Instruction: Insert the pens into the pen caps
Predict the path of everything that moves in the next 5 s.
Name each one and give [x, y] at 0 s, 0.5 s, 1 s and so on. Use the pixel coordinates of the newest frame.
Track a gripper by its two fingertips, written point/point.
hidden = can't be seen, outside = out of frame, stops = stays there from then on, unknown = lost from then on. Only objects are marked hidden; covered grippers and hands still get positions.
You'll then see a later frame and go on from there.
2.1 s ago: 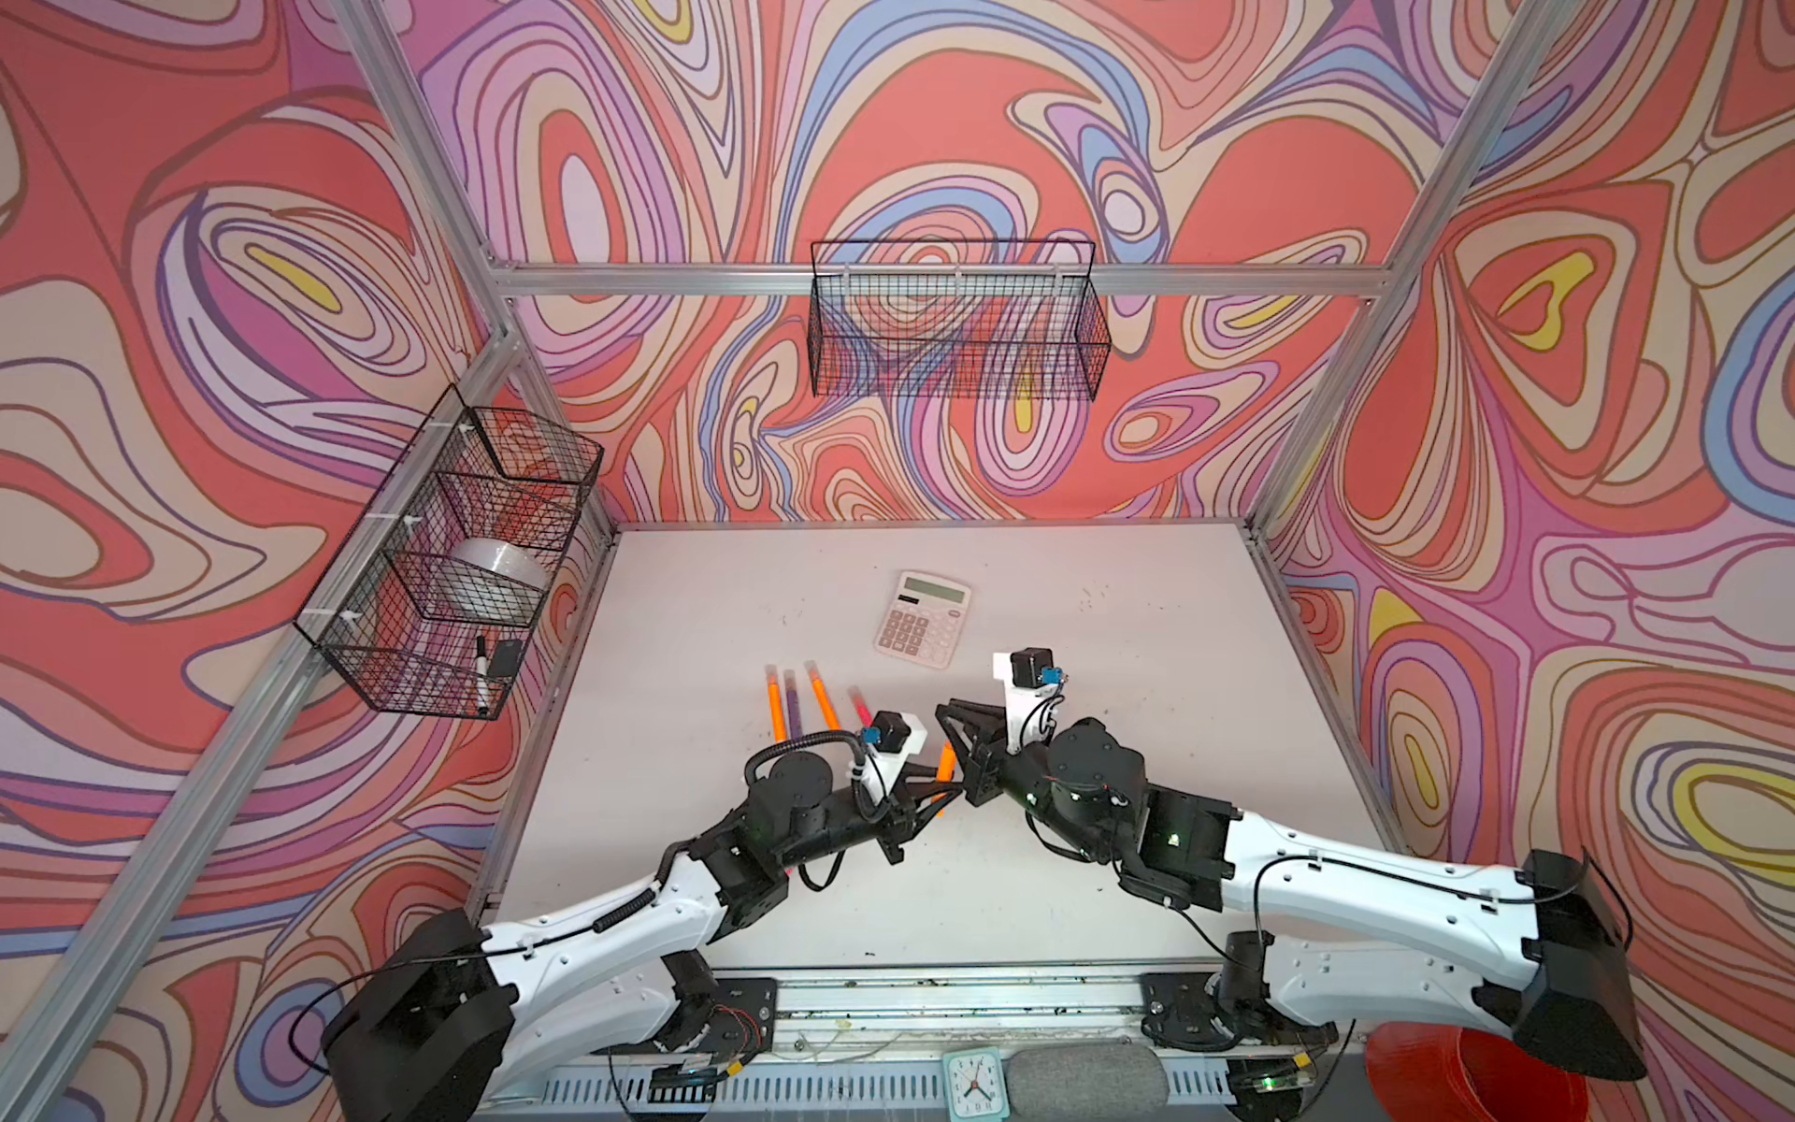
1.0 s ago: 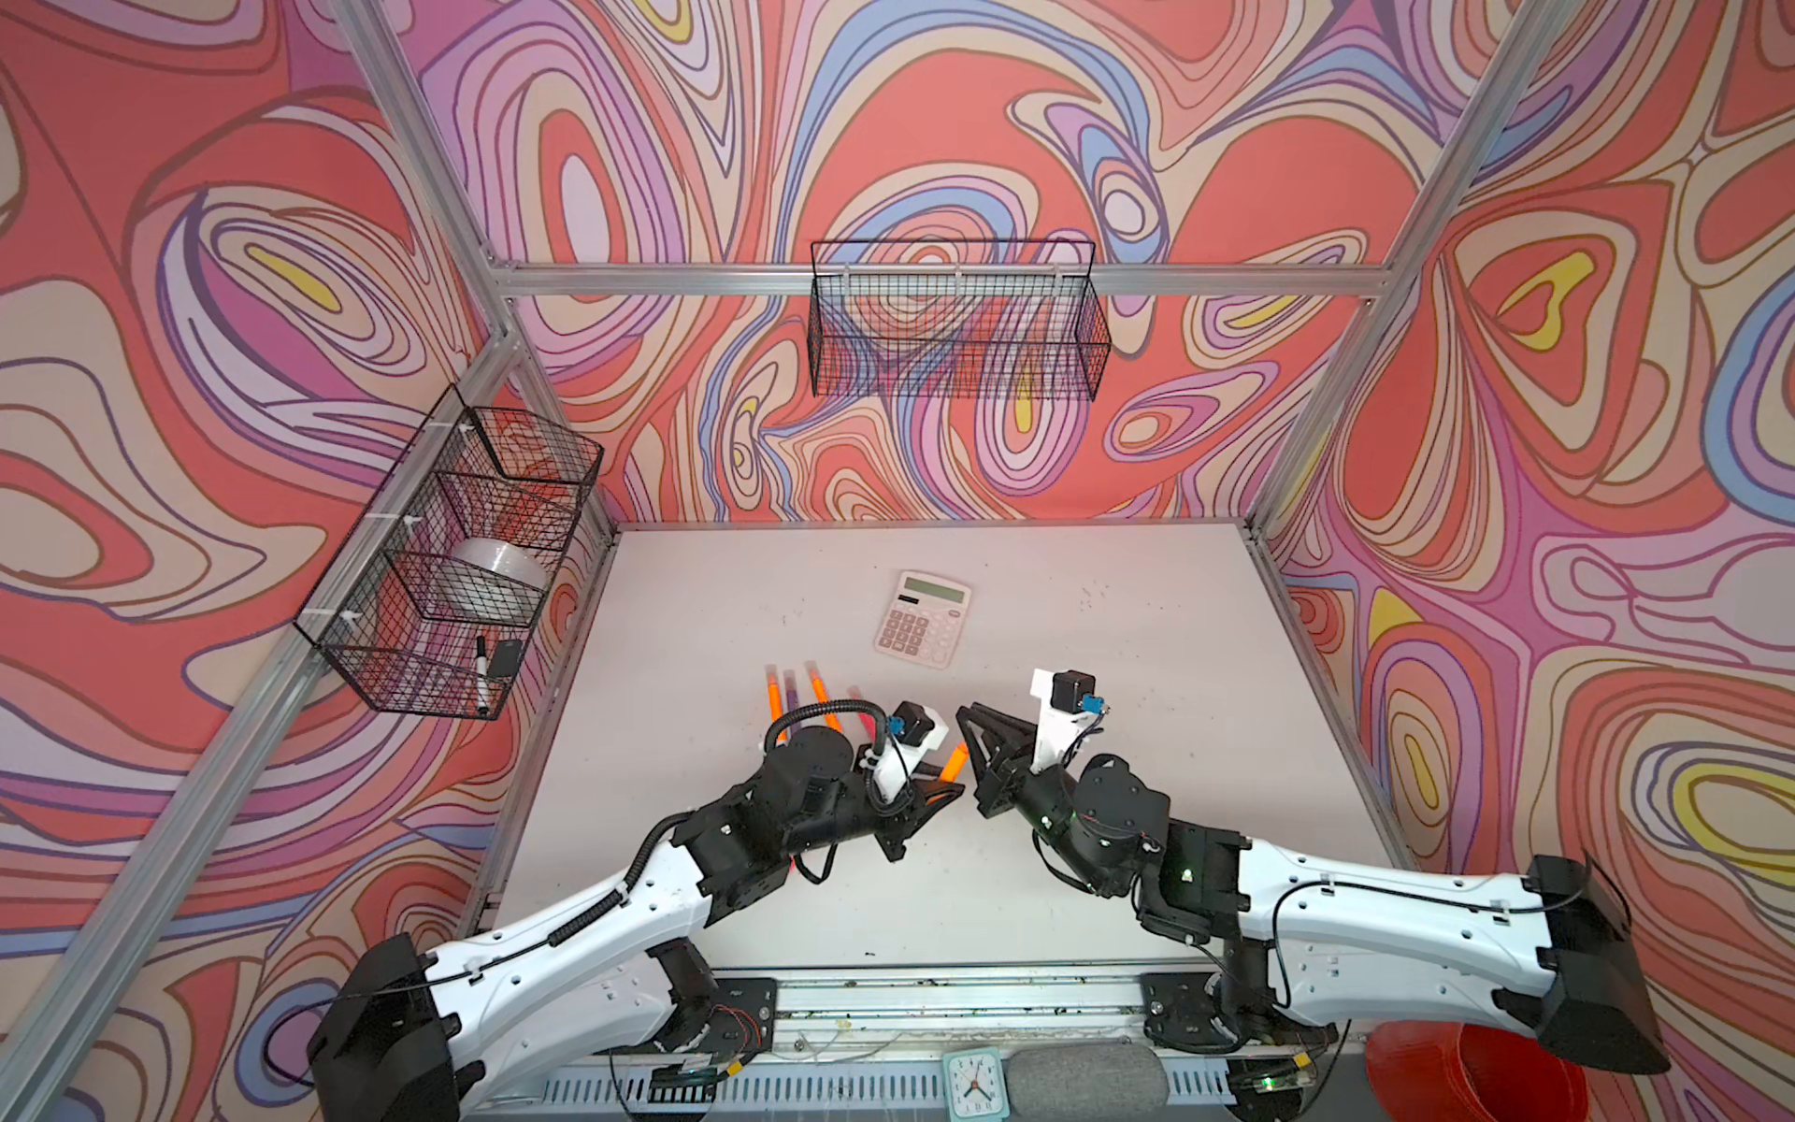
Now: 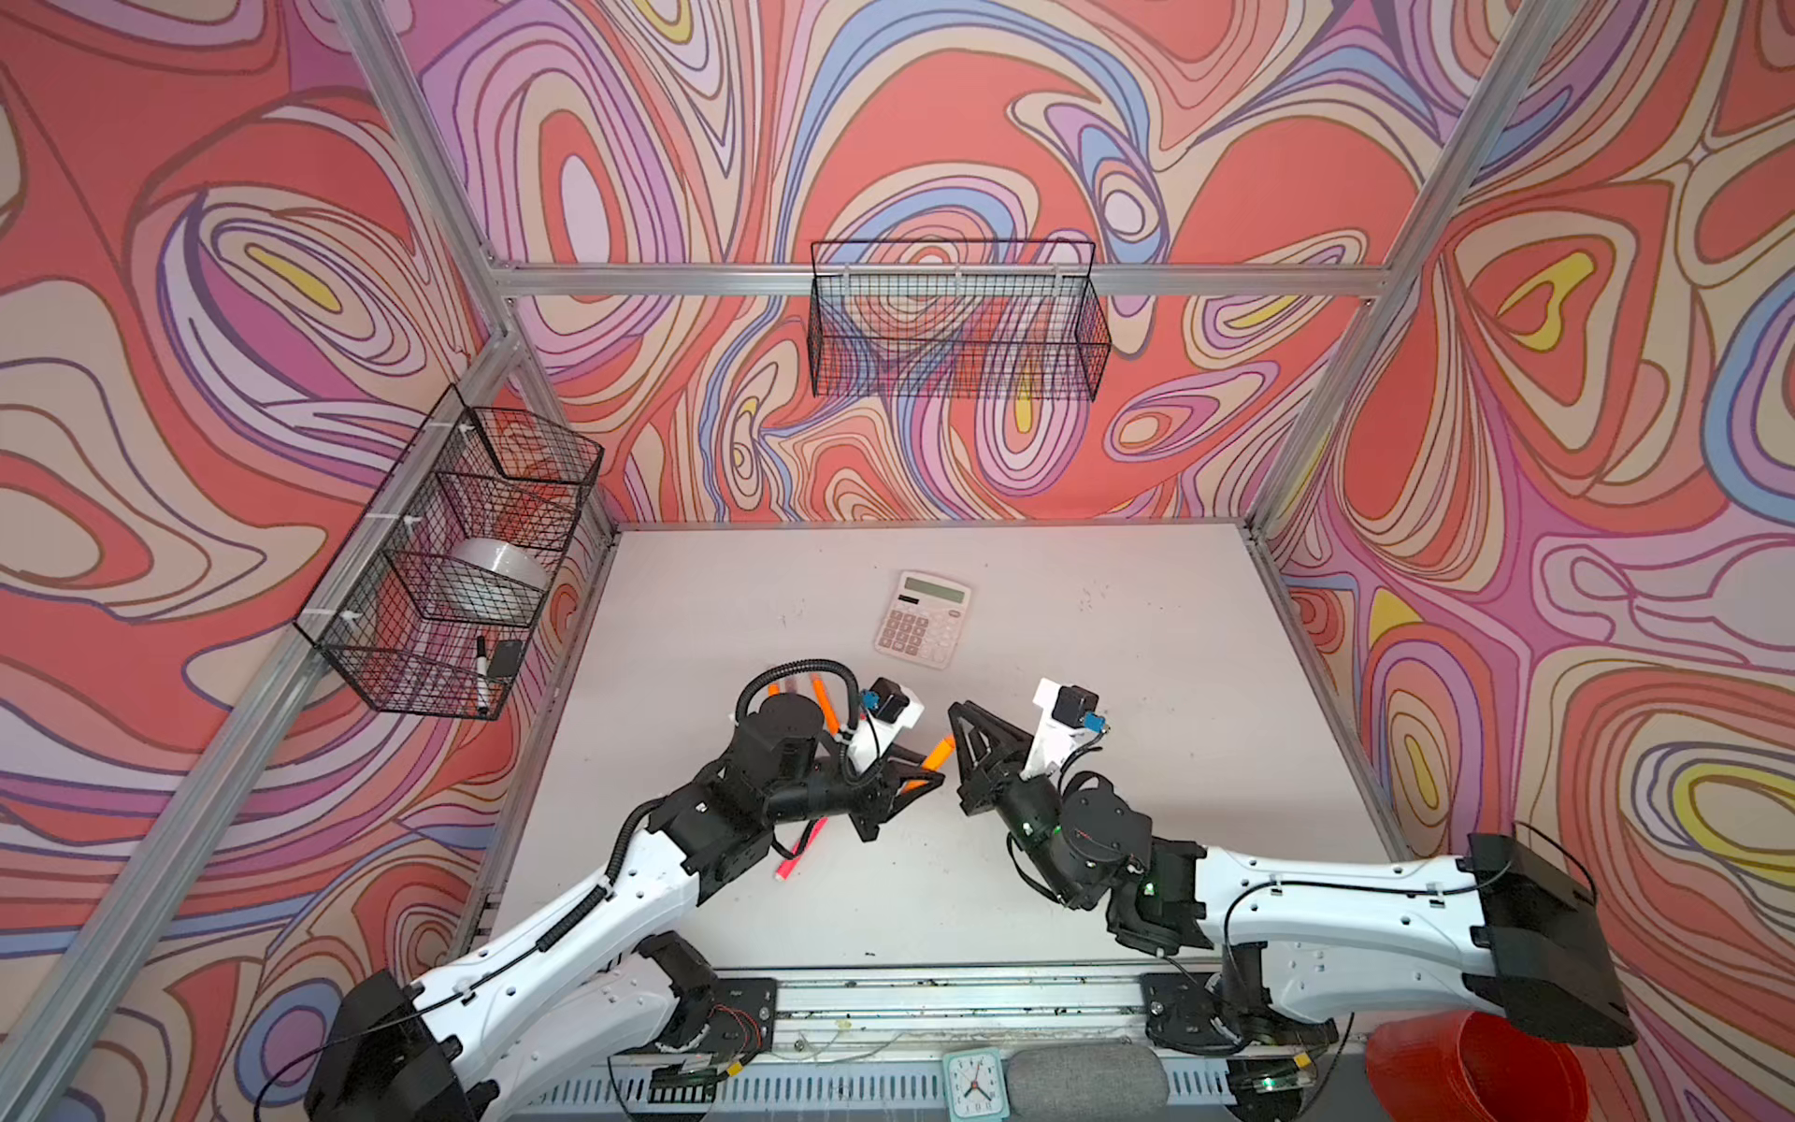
orange highlighter pen: [931, 760] [925, 760] [910, 753] [841, 731] hidden hidden [853, 729] stops
robot's left gripper: [930, 757]/[937, 766] [929, 757]/[934, 766] [922, 764]/[927, 773] [841, 747]/[850, 746] [845, 734]/[854, 731] [850, 731]/[860, 728] [819, 717]/[856, 708] [758, 825]/[798, 813] [783, 847]/[821, 841] [807, 859]/[829, 861] [829, 856]/[837, 857]
robot's right gripper: [950, 716]/[955, 715] [941, 718]/[946, 717] [943, 737]/[954, 733] [946, 785]/[980, 762] [930, 817]/[958, 778] [964, 803]/[991, 766] [959, 809]/[989, 772] [987, 813]/[1018, 775] [1017, 810]/[1058, 789] [1008, 815]/[1052, 795] [994, 815]/[1041, 796]

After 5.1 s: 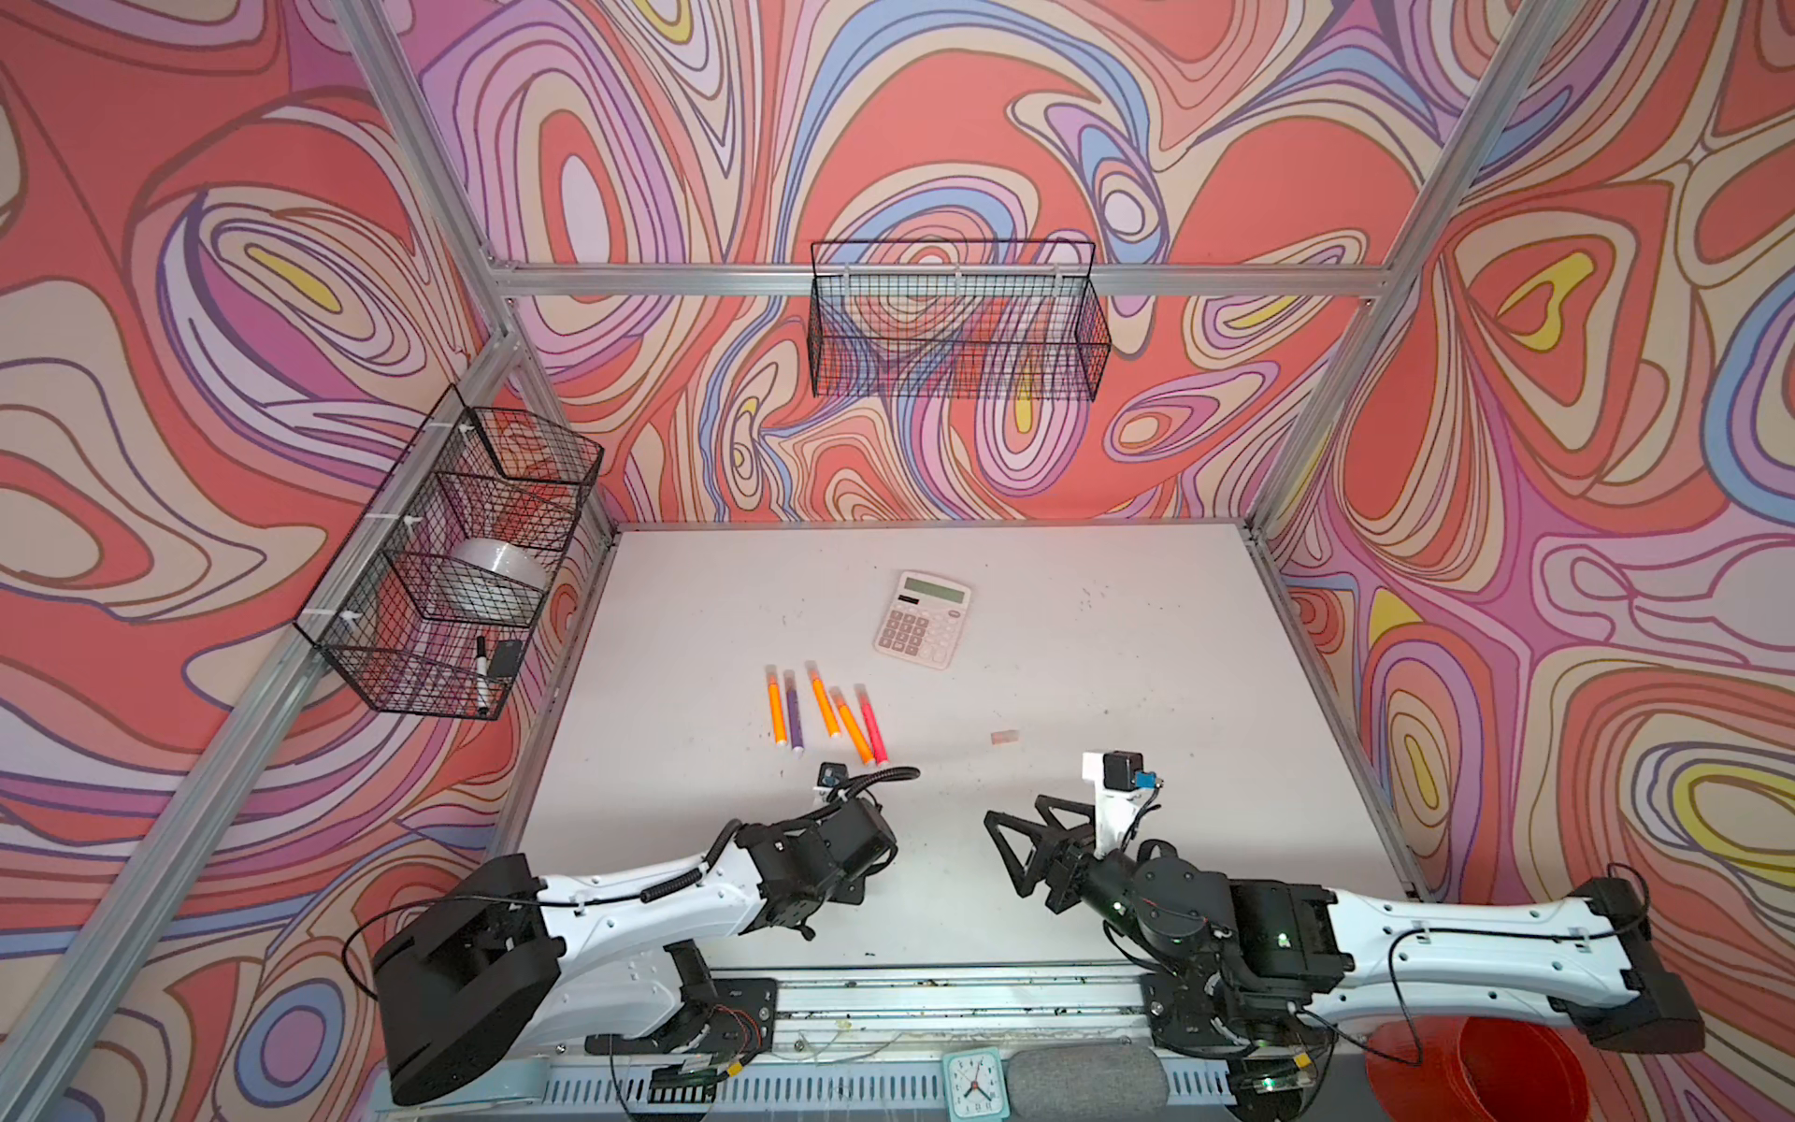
pink highlighter pen: hidden [903, 802] [937, 802] [937, 805] [927, 800] [917, 795] [894, 753] [869, 693] stops
robot's left gripper: [833, 857]/[842, 858] [901, 824]/[908, 826] [925, 827]/[932, 830] [927, 827]/[933, 831] [918, 824]/[937, 836] [915, 821]/[931, 831] [905, 799]/[912, 802] [877, 719]/[884, 722] stops
robot's right gripper: [988, 815]/[1035, 800] [942, 811]/[979, 811] [931, 803]/[951, 808] [923, 788]/[936, 792] [912, 786]/[916, 786] [907, 786]/[911, 786] [896, 781]/[925, 786] [978, 752]/[1024, 770] [980, 744]/[1026, 763] [955, 717]/[995, 732] [959, 703]/[1001, 717]

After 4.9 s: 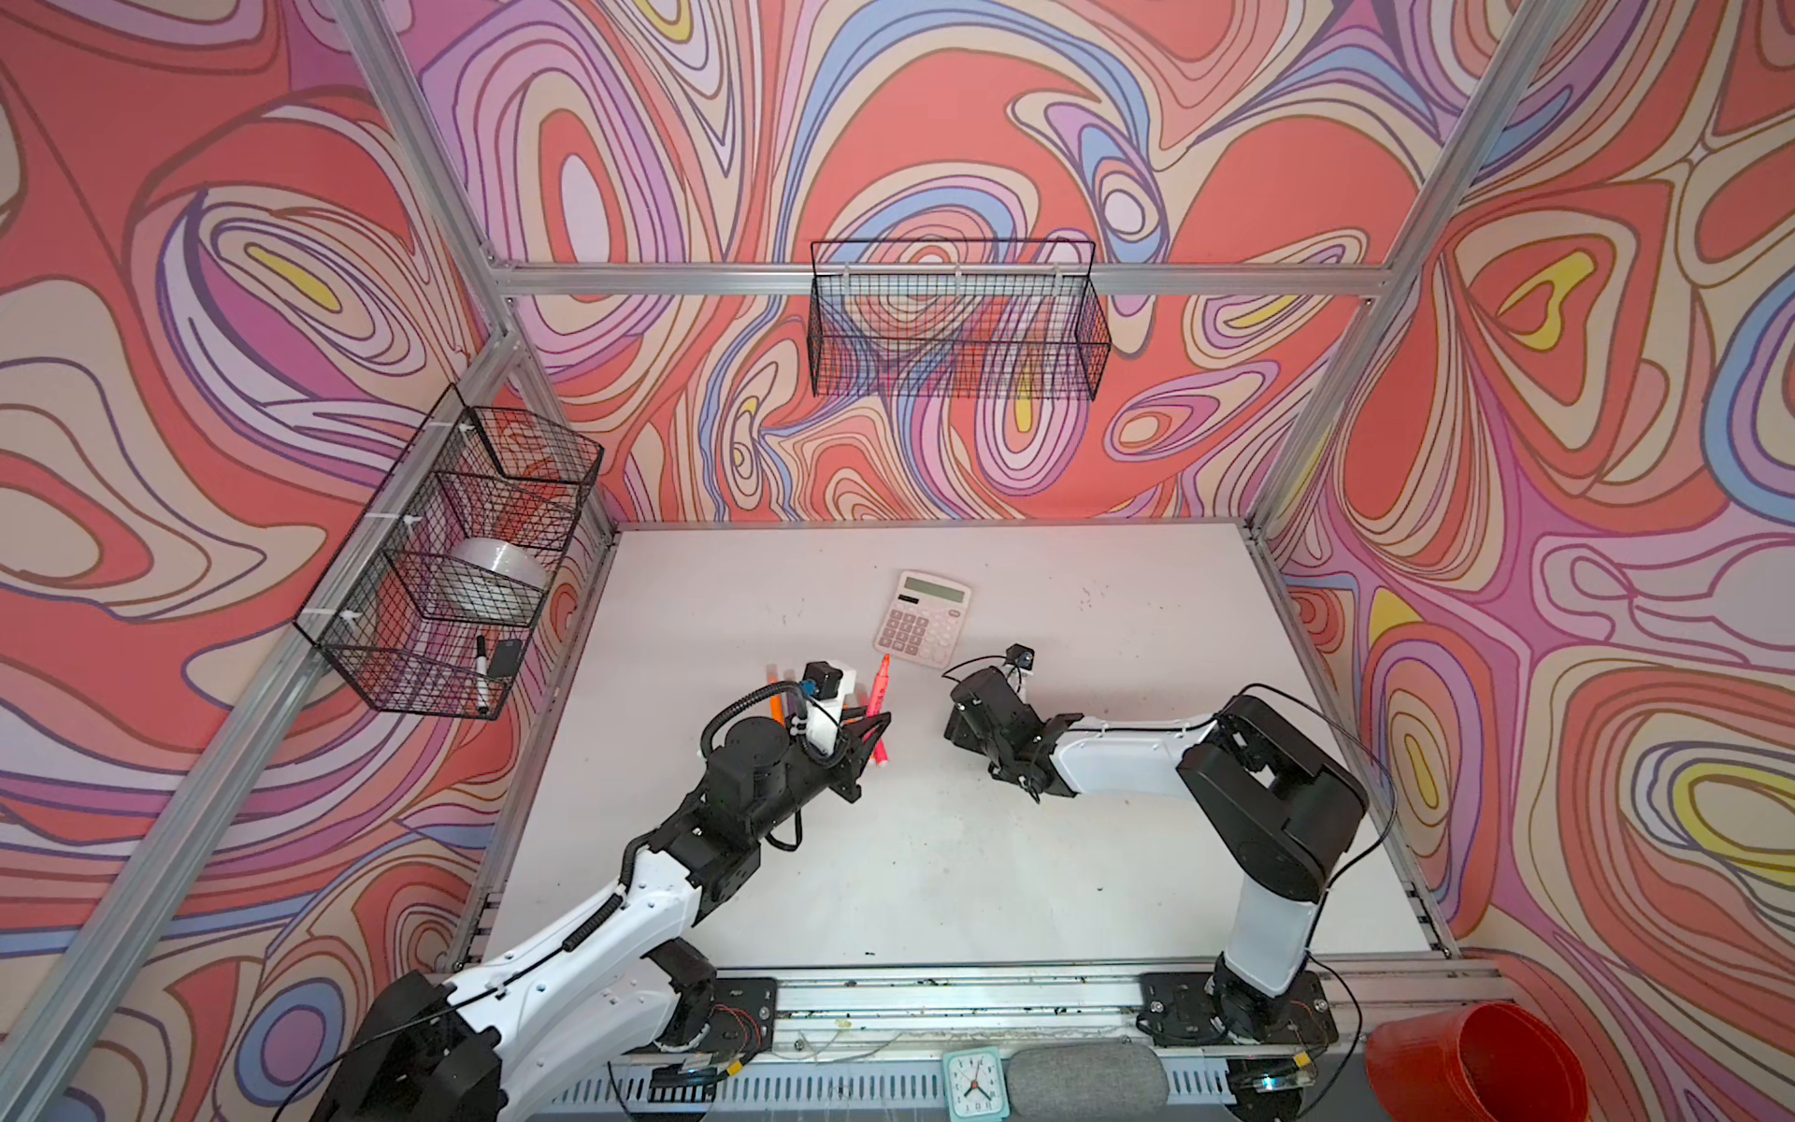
pink highlighter pen: [875, 698] [875, 698] [875, 698] [875, 698] [877, 701] [895, 709] [917, 718] stops
robot's left gripper: [880, 712]/[887, 716] [880, 712]/[887, 717] [880, 712]/[887, 717] [879, 713]/[887, 718] [880, 714]/[888, 719] [907, 727]/[913, 733] [928, 732]/[933, 738] stops
robot's right gripper: [956, 708]/[998, 721] [962, 692]/[998, 703] [970, 702]/[998, 708] [978, 704]/[992, 706] [980, 703]/[986, 703] [1009, 655]/[1015, 656] [964, 629]/[968, 628] [937, 647]/[941, 646] stops

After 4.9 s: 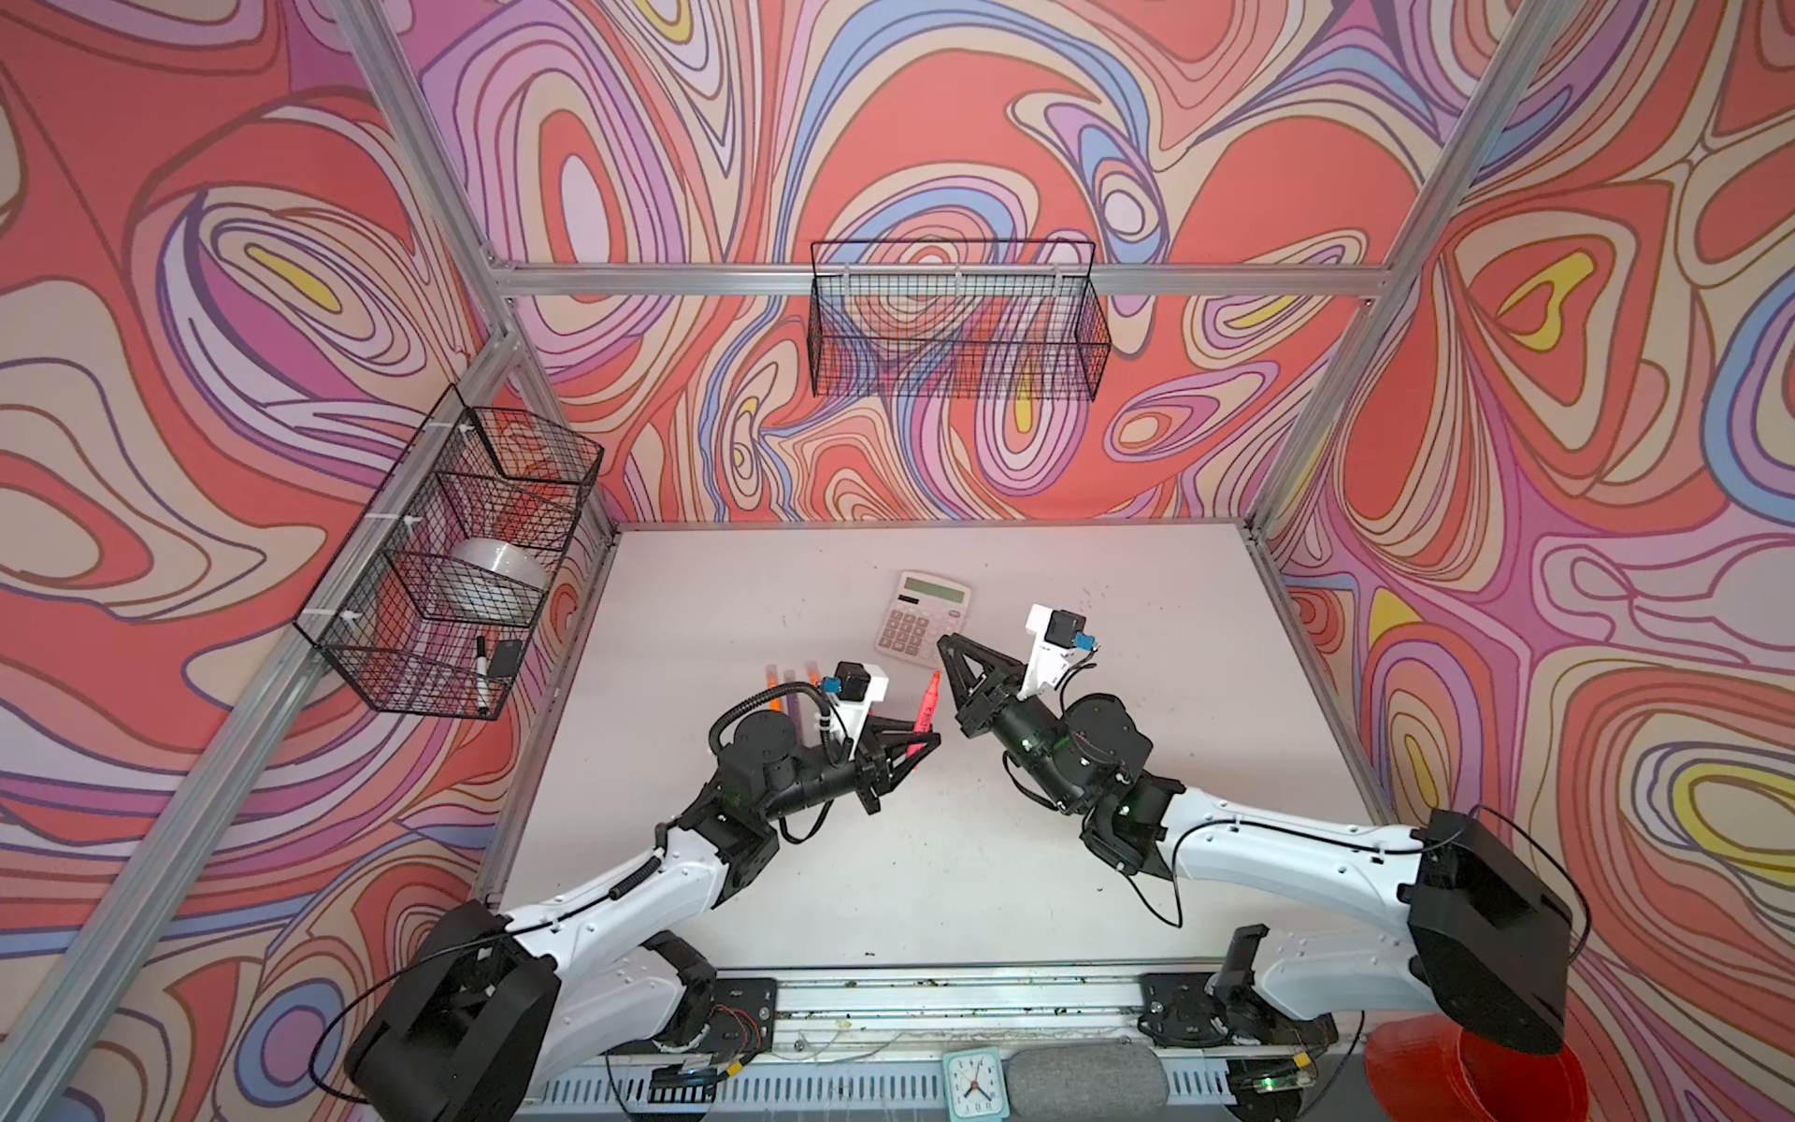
robot's right gripper: [943, 639]/[947, 638] [935, 641]/[939, 641] [933, 663]/[936, 663] [925, 701]/[952, 692] [928, 675]/[965, 662] [904, 656]/[938, 650] [905, 679]/[920, 673] [902, 690]/[937, 675] [912, 666]/[936, 659] stops

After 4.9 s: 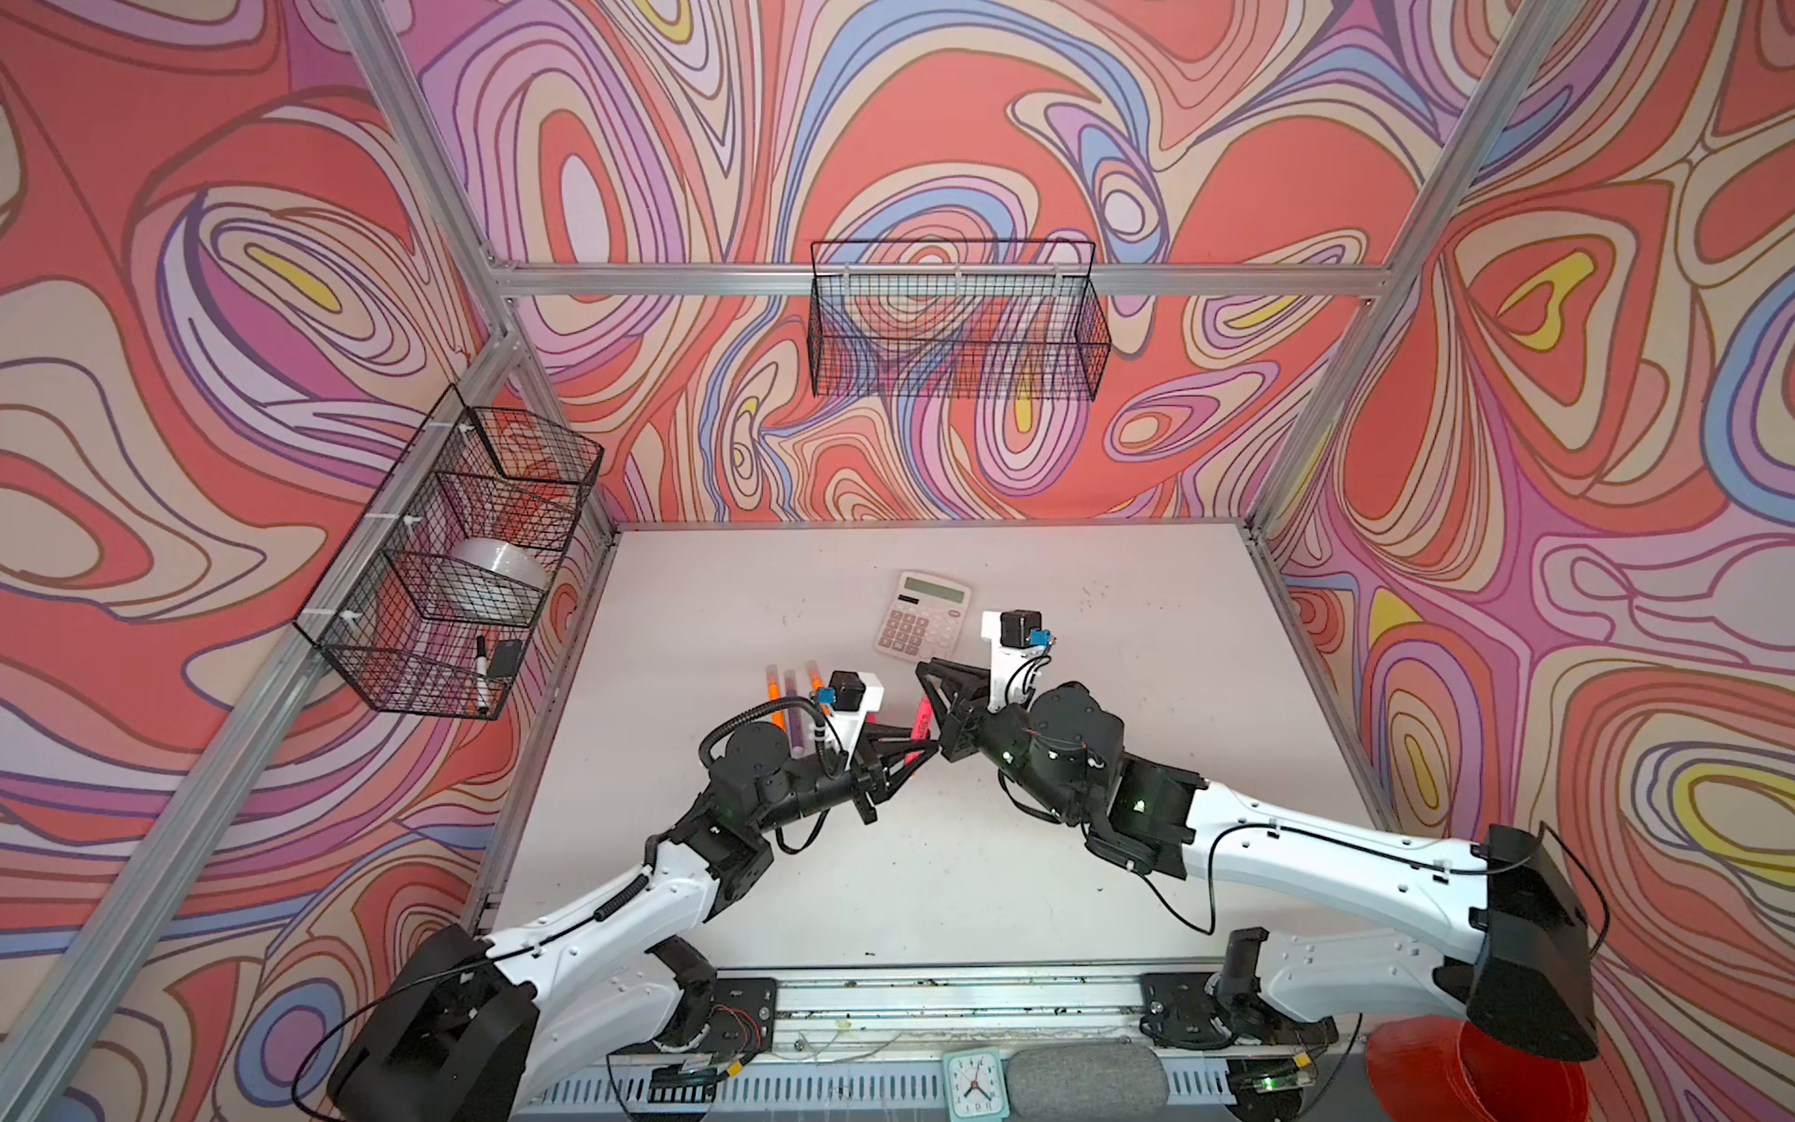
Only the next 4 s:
pink highlighter pen: [920, 724] [954, 707] [954, 696] [934, 690] [944, 698] [954, 705] [949, 717] [939, 730] [931, 741]
translucent pink pen cap: [928, 682] [970, 665] [976, 656] [959, 654] [964, 662] [969, 671] [958, 683] [943, 695] [931, 704]
robot's left gripper: [929, 736]/[934, 742] [964, 706]/[969, 713] [964, 690]/[968, 698] [943, 682]/[947, 691] [937, 684]/[940, 693] [960, 698]/[966, 705] [941, 734]/[954, 735] [831, 662]/[903, 665] [679, 705]/[746, 700]
robot's right gripper: [919, 669]/[925, 668] [963, 645]/[968, 644] [967, 642]/[972, 640] [951, 644]/[956, 642] [946, 648]/[952, 647] [931, 744]/[988, 726] [1095, 679]/[1166, 692] [1120, 645]/[1192, 658] [1145, 650]/[1211, 659]

